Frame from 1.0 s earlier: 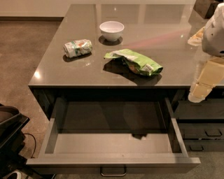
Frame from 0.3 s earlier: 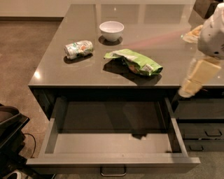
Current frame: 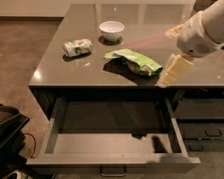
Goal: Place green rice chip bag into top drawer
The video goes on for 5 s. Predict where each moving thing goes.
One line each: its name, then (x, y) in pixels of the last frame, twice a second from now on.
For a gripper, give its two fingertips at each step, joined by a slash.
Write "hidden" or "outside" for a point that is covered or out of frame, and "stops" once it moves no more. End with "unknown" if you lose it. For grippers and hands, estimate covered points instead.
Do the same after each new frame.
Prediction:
green rice chip bag: (135, 63) (135, 63) (135, 63) (135, 63) (135, 63) (135, 63) (135, 63) (134, 61) (133, 61) (135, 63) (139, 71)
robot gripper: (160, 85)/(167, 34) (140, 80)/(148, 36) (131, 79)/(140, 38) (132, 78)/(141, 35) (134, 79)/(141, 34) (137, 82)/(141, 41) (138, 85)/(140, 51) (136, 77)/(138, 55) (137, 73)/(137, 56) (139, 72)/(140, 59) (145, 80)/(146, 67)

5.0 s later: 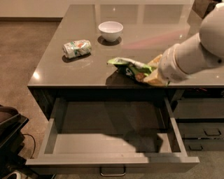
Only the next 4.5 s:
green rice chip bag: (139, 71) (142, 85) (143, 95) (145, 105) (146, 117) (146, 119) (146, 120) (146, 121) (147, 122) (145, 124)
robot gripper: (145, 80)/(146, 67) (149, 96)/(151, 83) (150, 109)/(153, 96) (151, 122)/(155, 110) (152, 130)/(156, 121) (152, 132)/(156, 122) (152, 130)/(156, 122) (152, 131)/(156, 122) (152, 131)/(156, 122) (150, 132)/(155, 123)

